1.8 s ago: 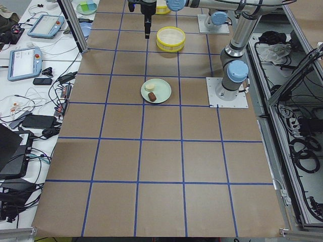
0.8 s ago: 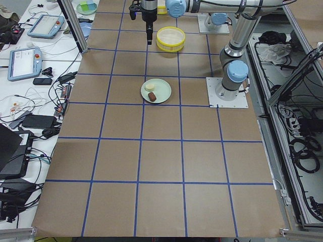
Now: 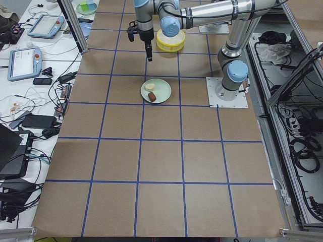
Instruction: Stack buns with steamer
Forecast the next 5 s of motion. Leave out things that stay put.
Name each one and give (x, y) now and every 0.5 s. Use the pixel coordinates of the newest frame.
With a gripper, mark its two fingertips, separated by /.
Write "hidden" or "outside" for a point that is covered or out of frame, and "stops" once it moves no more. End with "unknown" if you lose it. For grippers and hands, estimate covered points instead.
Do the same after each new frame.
pale cream bun: (150, 87) (150, 87) (150, 87) (150, 87) (150, 87) (148, 83) (145, 71) (147, 49) (157, 41) (165, 36) (167, 41)
robot's left gripper: (151, 61)/(149, 51) (148, 76)/(148, 67) (149, 84)/(149, 76) (151, 88)/(150, 80) (151, 89)/(151, 82) (151, 87)/(151, 86) (144, 73)/(144, 72) (148, 48)/(147, 47) (159, 37)/(159, 36) (167, 37)/(167, 36) (168, 42)/(168, 38)

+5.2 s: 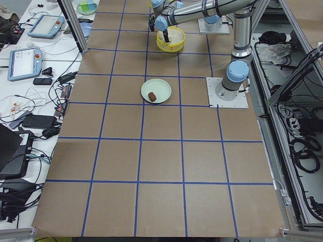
yellow steamer tier: (160, 2) hidden hidden hidden (166, 20) (169, 28) (172, 28) (172, 29) stops
robot's left gripper: (168, 42)/(167, 35) (168, 42)/(167, 33) (170, 38)/(168, 29) (155, 42)/(154, 33) (140, 64)/(142, 55) (138, 86)/(142, 76) (141, 94)/(146, 84) (143, 97)/(148, 87) (146, 98)/(150, 88) (148, 99)/(152, 88) (151, 98)/(154, 90)
robot's right gripper: outside outside outside outside (169, 15)/(169, 14) (171, 24)/(171, 23) (171, 21)/(171, 20) (170, 21)/(170, 20) (169, 22)/(169, 22) stops

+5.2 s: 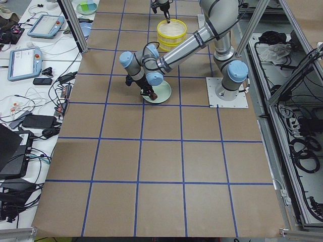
brown bun: (153, 96) (150, 94) (148, 86) (147, 69) (146, 52) (154, 39) (165, 27) (167, 27) (167, 29) stops
robot's left gripper: (152, 97)/(153, 92) (150, 94)/(151, 93) (146, 88)/(146, 88) (142, 76)/(143, 76) (144, 52)/(144, 51) (153, 33)/(153, 33) (165, 25)/(165, 25) (169, 28)/(169, 27) (166, 35)/(167, 27) (152, 35)/(153, 25) (142, 41)/(143, 32)
robot's right gripper: (170, 24)/(169, 23) (170, 24)/(169, 23) (169, 24)/(167, 18) (159, 2)/outside outside outside stops

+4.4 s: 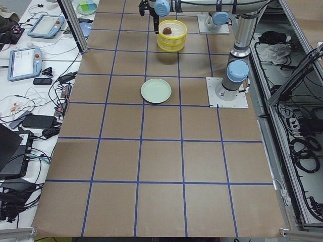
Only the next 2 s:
robot's left gripper: (157, 34)/(158, 25) (143, 39)/(145, 30) (142, 43)/(143, 33) (144, 43)/(144, 34) (145, 45)/(145, 35)

